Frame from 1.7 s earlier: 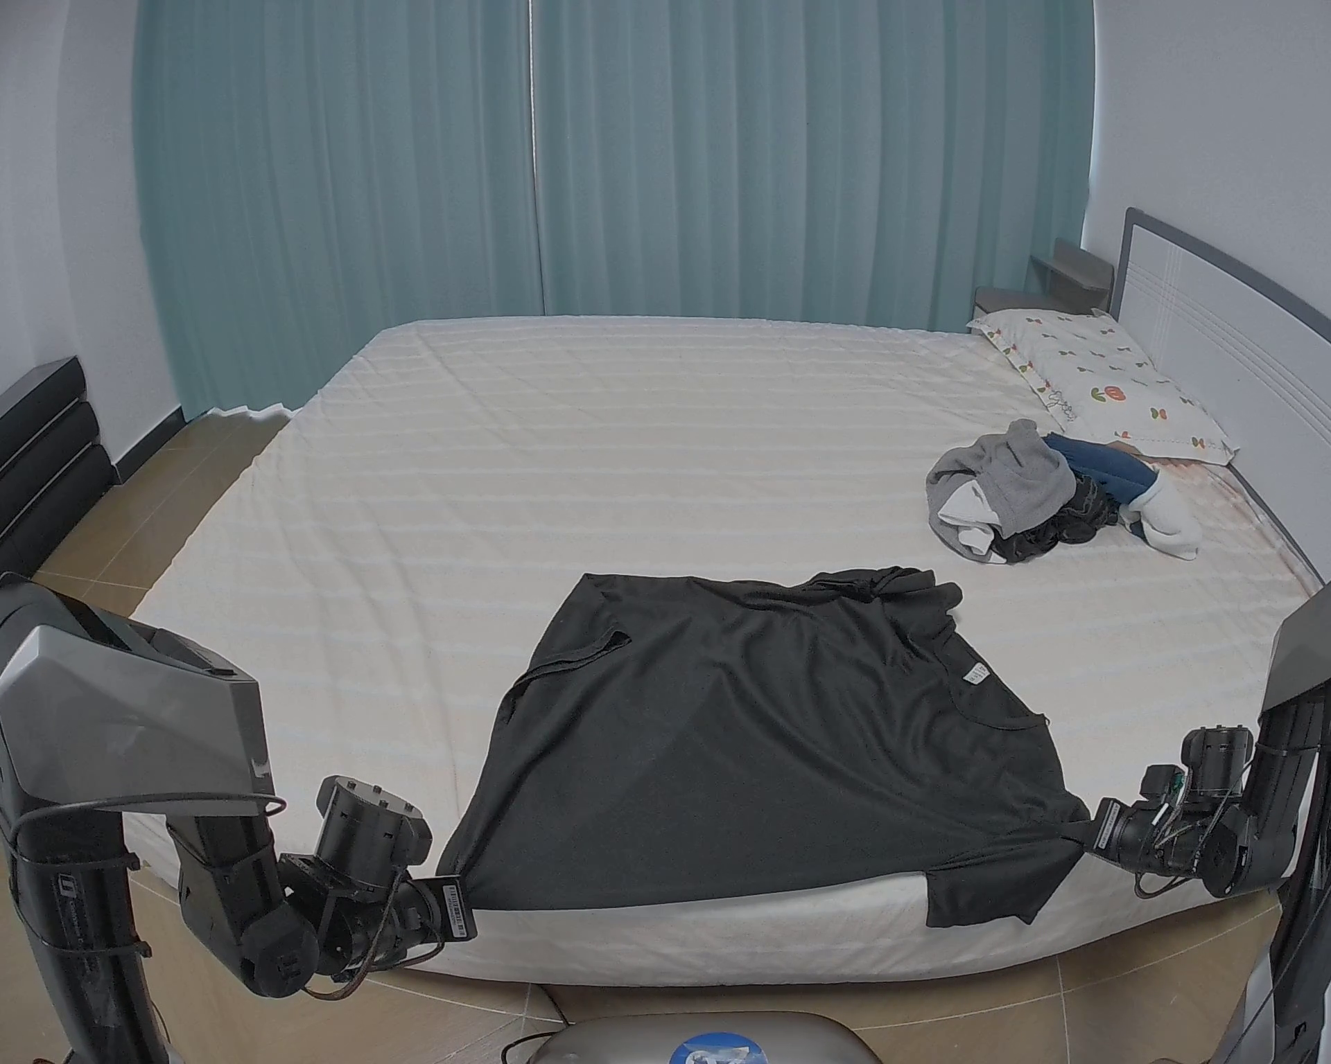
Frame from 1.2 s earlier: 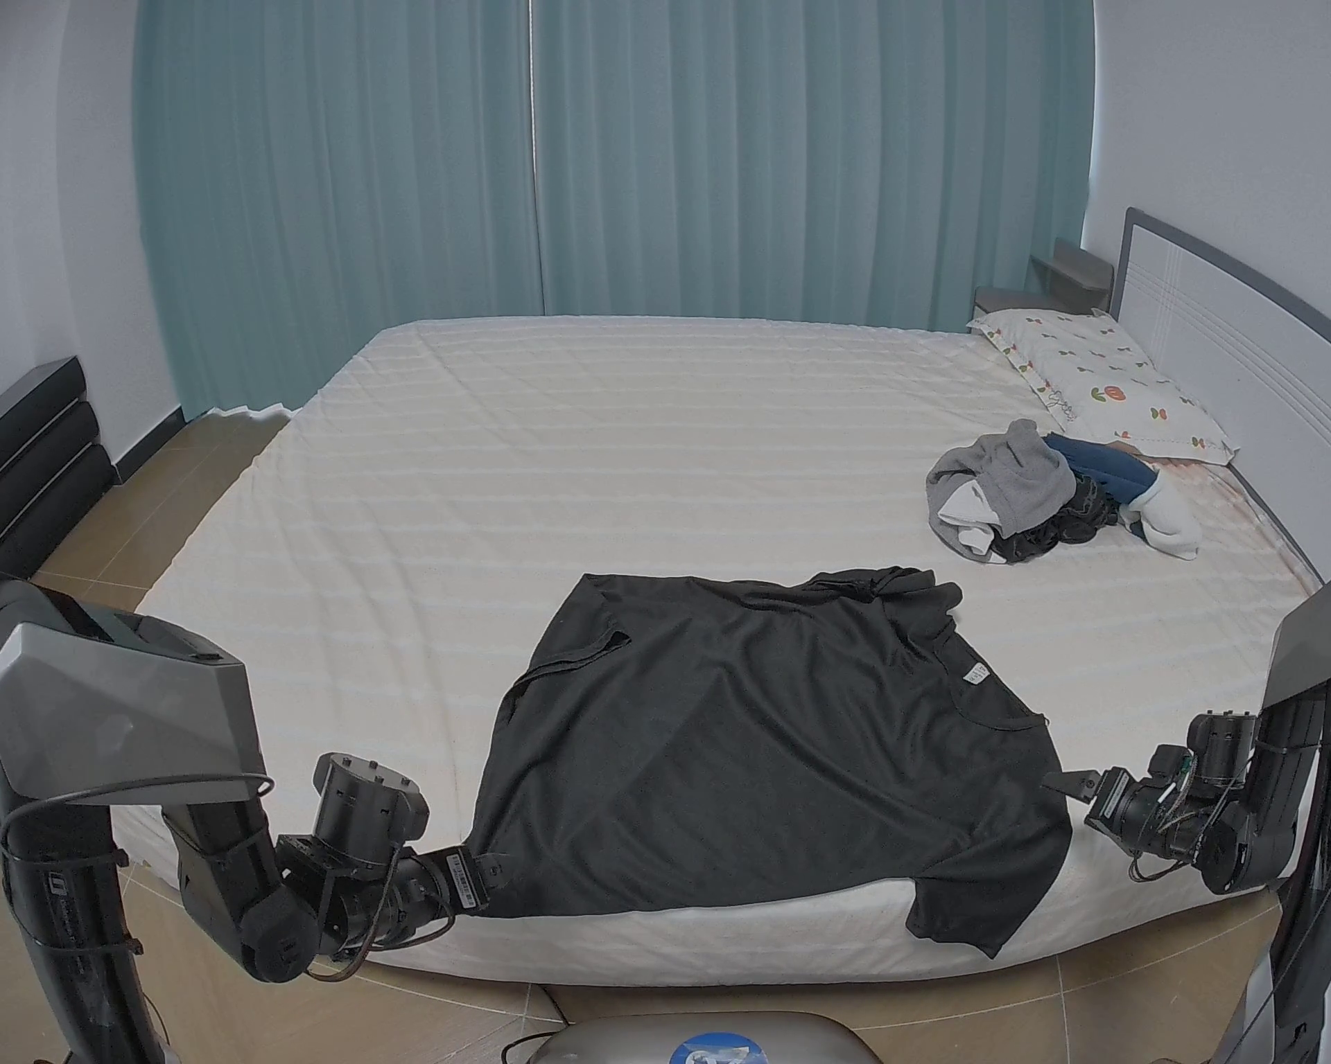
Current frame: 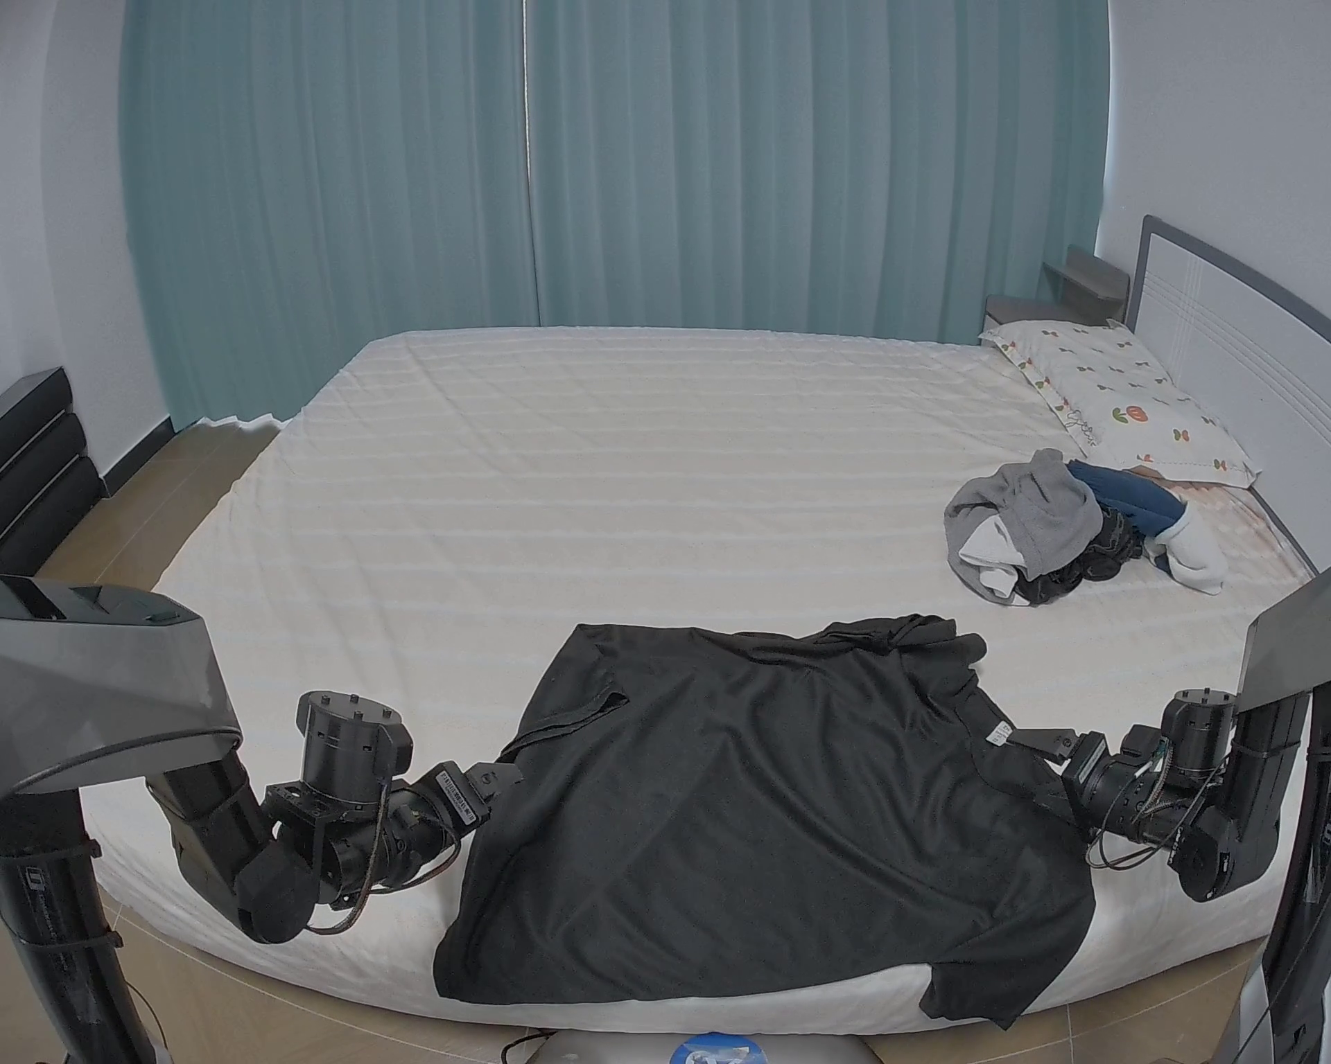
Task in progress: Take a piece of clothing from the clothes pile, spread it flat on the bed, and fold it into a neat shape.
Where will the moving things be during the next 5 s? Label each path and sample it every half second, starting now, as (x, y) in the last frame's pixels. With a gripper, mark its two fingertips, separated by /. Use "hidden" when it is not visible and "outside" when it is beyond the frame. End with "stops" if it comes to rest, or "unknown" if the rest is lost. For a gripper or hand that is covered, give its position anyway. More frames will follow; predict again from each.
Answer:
black T-shirt: (765, 823) (738, 828) (715, 832) (715, 833) (715, 833) (715, 833) (713, 831) (708, 828) stops
robot's left gripper: (441, 825)/(515, 772) (454, 838)/(529, 785) (454, 793)/(526, 735) (493, 717)/(564, 659) (542, 728)/(608, 671) (548, 724)/(599, 682) (528, 676)/(531, 673) (449, 624)/(452, 620) (413, 615)/(415, 611) (404, 613)/(406, 608) (379, 636)/(410, 563)
robot's right gripper: (1015, 729)/(1040, 789) (1014, 734)/(1039, 793) (999, 745)/(1028, 803) (993, 749)/(1021, 810) (993, 751)/(1021, 811) (993, 752)/(1021, 812) (993, 752)/(1021, 812) (992, 754)/(1020, 814) (992, 755)/(1020, 815) (988, 757)/(1018, 817) (994, 745)/(1023, 807)

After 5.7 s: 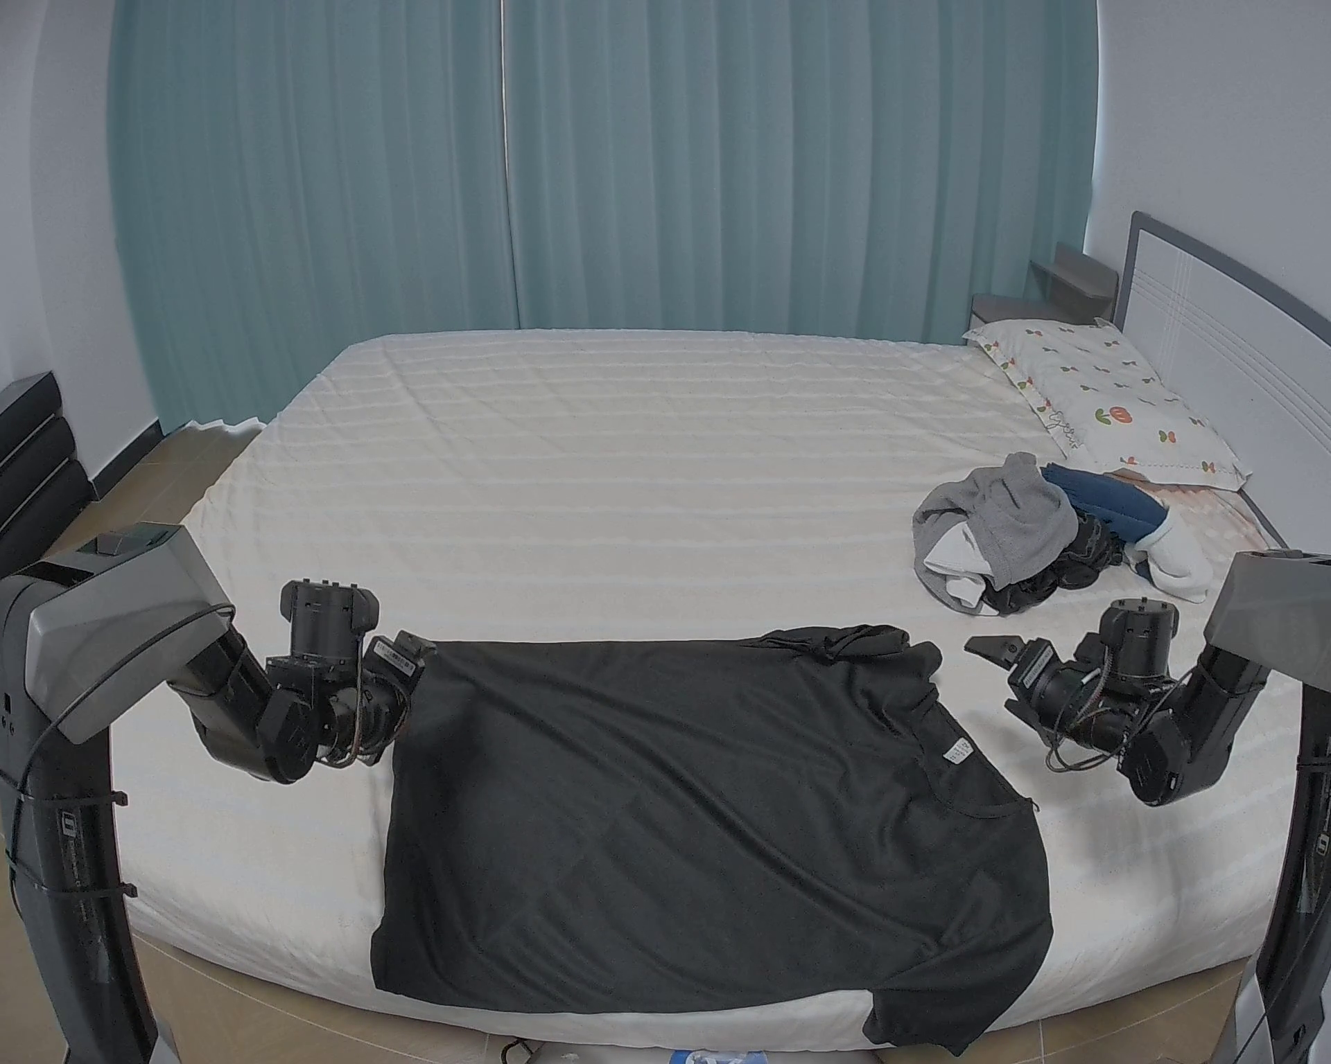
robot's left gripper: (391, 726)/(431, 648) (395, 752)/(429, 670) (381, 760)/(413, 678) (380, 764)/(412, 683) (381, 767)/(413, 685) (381, 767)/(413, 686) (381, 769)/(413, 688) (381, 768)/(413, 687) (381, 769)/(413, 688) (379, 773)/(414, 694) (384, 790)/(423, 713)
robot's right gripper: (974, 638)/(1011, 697) (910, 607)/(959, 652) (906, 627)/(910, 629) (908, 588)/(912, 590) (894, 578)/(946, 608) (944, 638)/(992, 675) (936, 671)/(983, 708) (964, 693)/(967, 695) (1011, 670)/(1013, 672) (1009, 674)/(1024, 687) (1009, 675)/(1054, 717)

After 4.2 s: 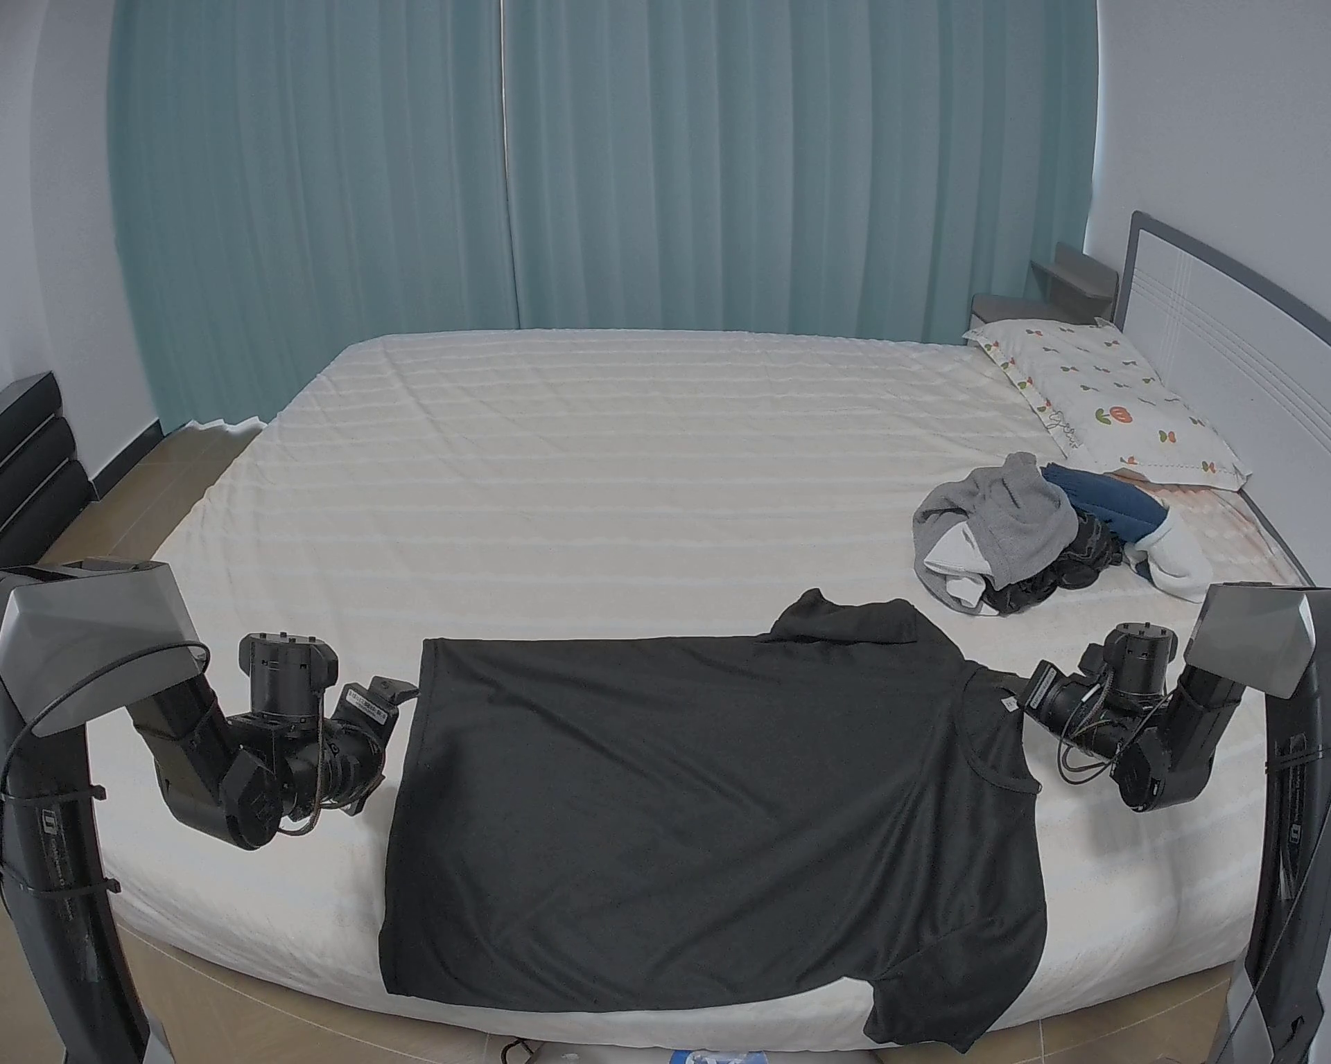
black T-shirt: (715, 815) (714, 815) (714, 803) (715, 755) (715, 740) stops
robot's left gripper: (380, 771)/(413, 690) (378, 778)/(415, 700) (391, 800)/(432, 723) (393, 810)/(439, 736) (386, 875)/(461, 835) (405, 871)/(481, 835) (403, 871)/(480, 838) (433, 866)/(437, 864) (413, 851)/(417, 849) (396, 840)/(400, 838) (361, 837)/(365, 835)
robot's right gripper: (1014, 674)/(1016, 676) (1001, 653)/(1043, 691) (1012, 715)/(1058, 758) (1012, 765)/(1058, 808) (1000, 795)/(1045, 835) (987, 811)/(1035, 847) (983, 814)/(1031, 849) (983, 817)/(1032, 852) (964, 825)/(1018, 856) (999, 852)/(1002, 854) (1006, 886)/(1009, 887)

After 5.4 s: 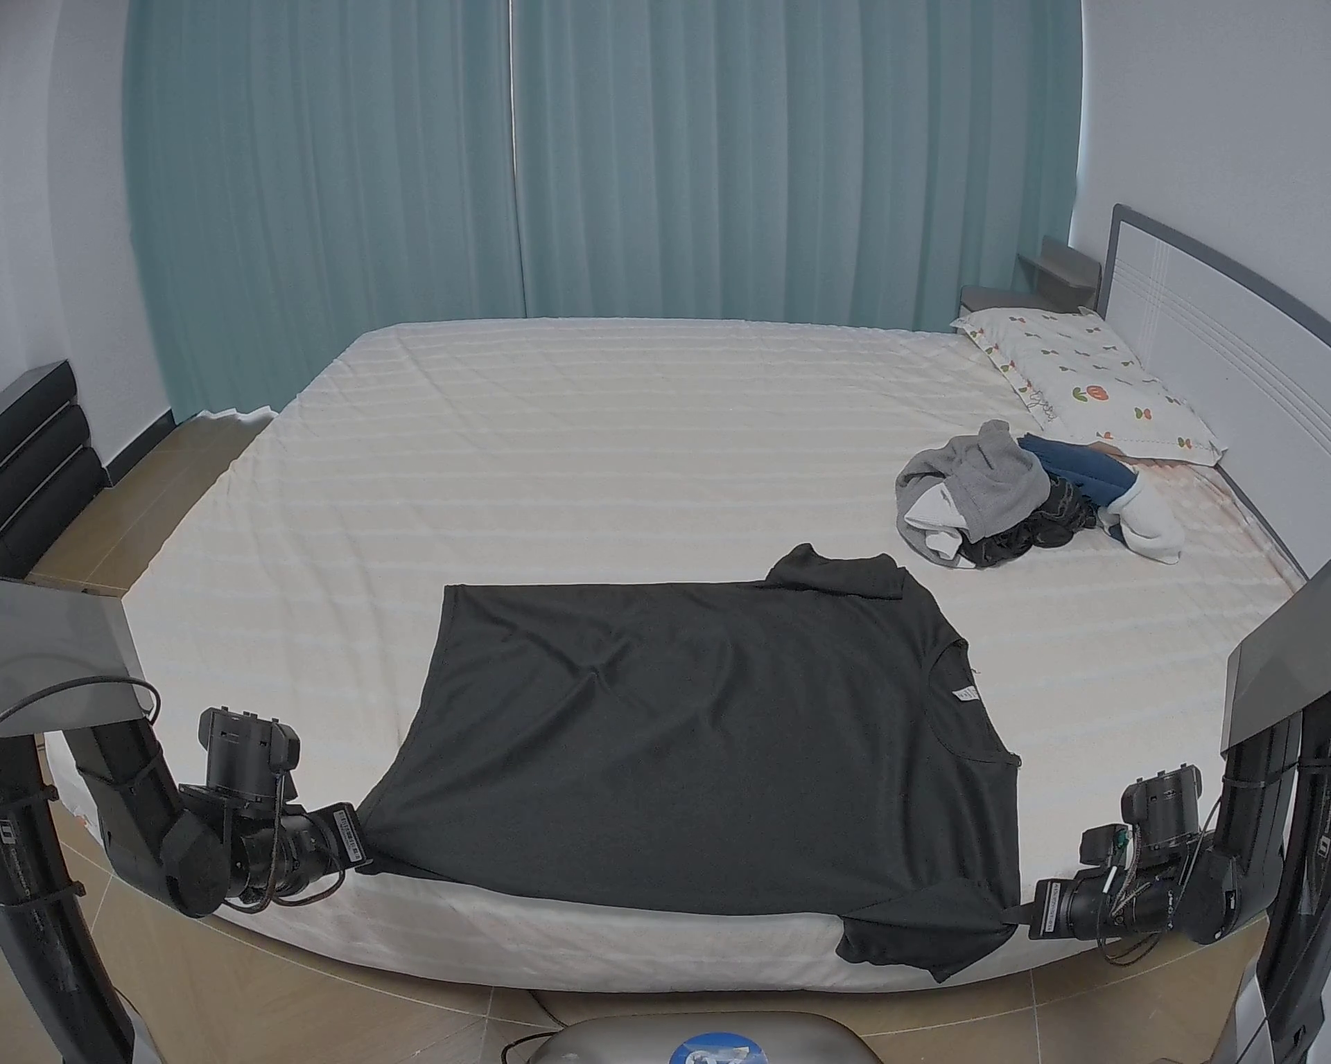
black T-shirt: (711, 744) (711, 747) (709, 748) (715, 749) (746, 760) (746, 787) (745, 815) (745, 830) stops
robot's left gripper: (347, 839)/(352, 838) (342, 860)/(386, 847) (339, 854)/(416, 823) (340, 844)/(412, 805) (354, 824)/(413, 764) (382, 817)/(436, 749) (390, 820)/(442, 750) stops
robot's right gripper: (1009, 909)/(1012, 909) (985, 886)/(1031, 889) (987, 814)/(1040, 840) (989, 780)/(1032, 820) (998, 739)/(1033, 789) (947, 669)/(987, 718) (884, 602)/(931, 654) (866, 606)/(915, 656) (874, 528)/(919, 579) (906, 523)/(949, 571) (931, 567)/(976, 610)

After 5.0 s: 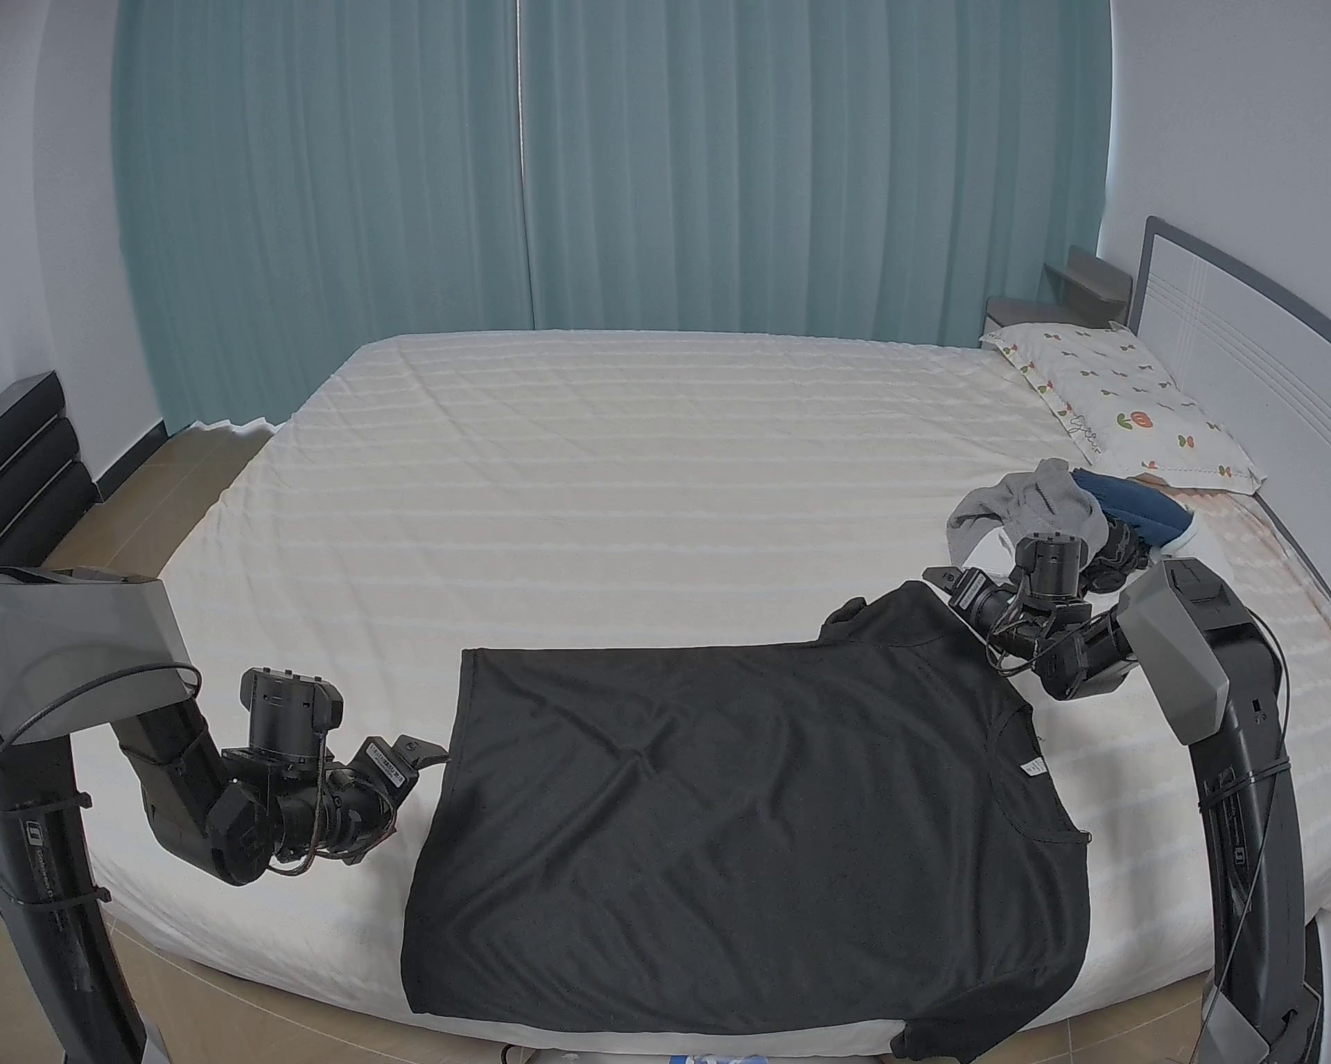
black T-shirt: (747, 827) (747, 827) (747, 827) (748, 794) (750, 762) (748, 736) (732, 736) stops
robot's left gripper: (394, 824)/(445, 754) (394, 824)/(445, 755) (396, 829)/(448, 760) (404, 843)/(459, 775) (418, 862)/(476, 795) (422, 860)/(481, 794) (428, 853)/(487, 786) (405, 820)/(477, 776) (384, 867)/(461, 866) (388, 862)/(465, 861) (412, 868)/(472, 869)
robot's right gripper: (931, 567)/(976, 610) (931, 580)/(978, 621) (957, 608)/(1004, 653) (998, 688)/(1044, 734) (1014, 750)/(1044, 808) (994, 790)/(1023, 848) (988, 800)/(1019, 857) (987, 801)/(1018, 858) stops

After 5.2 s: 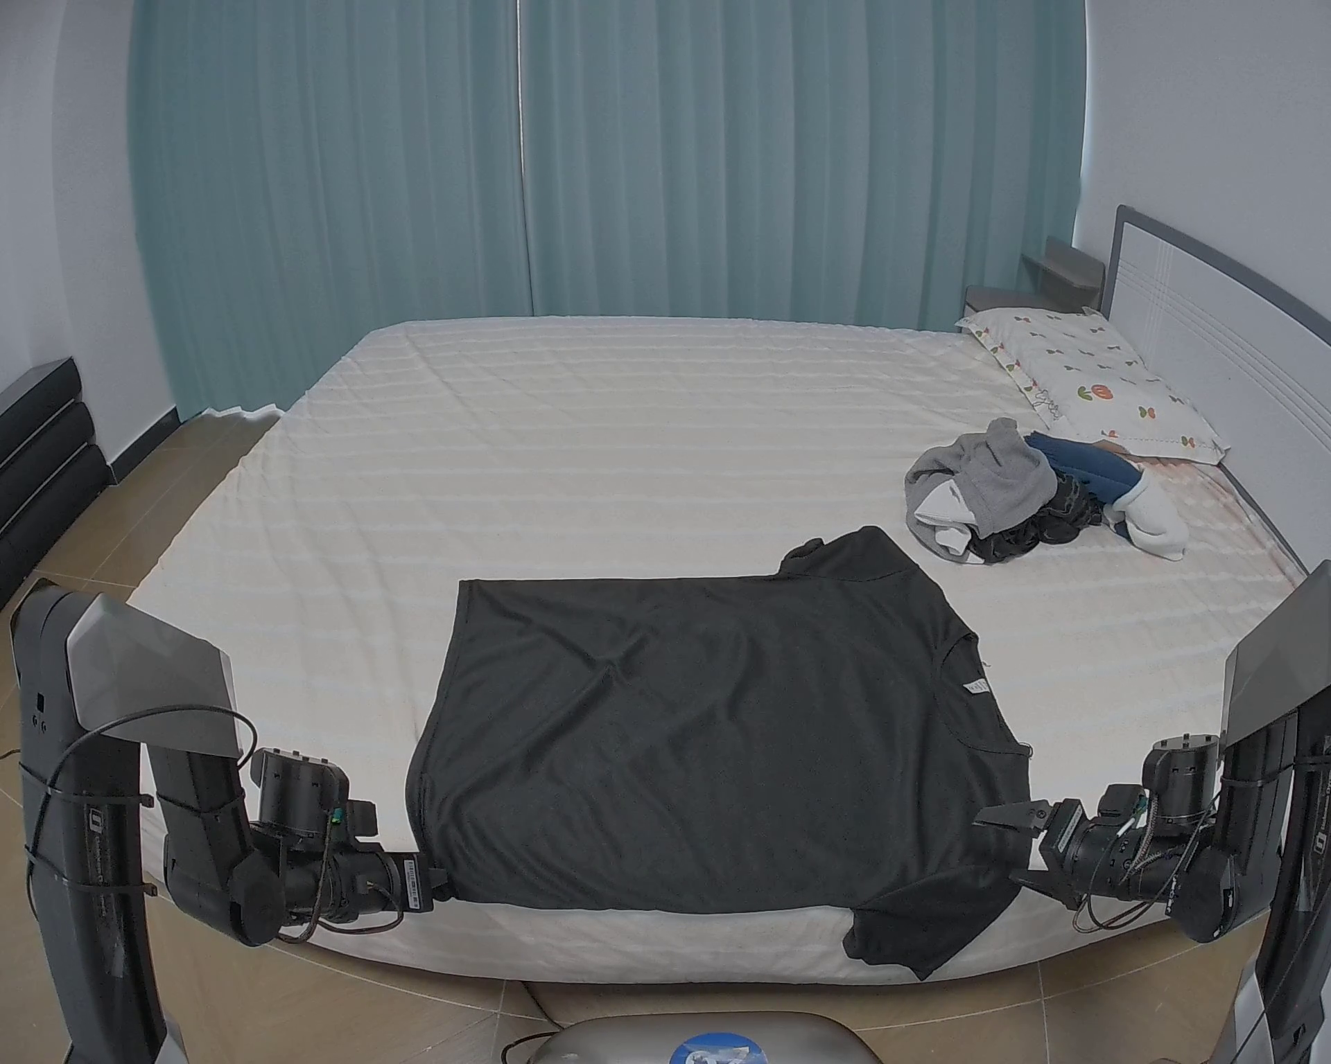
robot's left gripper: (436, 872)/(446, 873) (430, 874)/(434, 874) (432, 843)/(436, 841) stops
robot's right gripper: (982, 809)/(1015, 865) (985, 807)/(1022, 858) (998, 764)/(1042, 804) (993, 777)/(1039, 806) (1012, 725)/(1015, 727) (987, 682)/(1028, 711) (992, 746)/(1039, 784) (985, 791)/(1029, 825) (979, 804)/(1022, 839) (966, 793)/(1009, 827) (1007, 826)/(1009, 828)

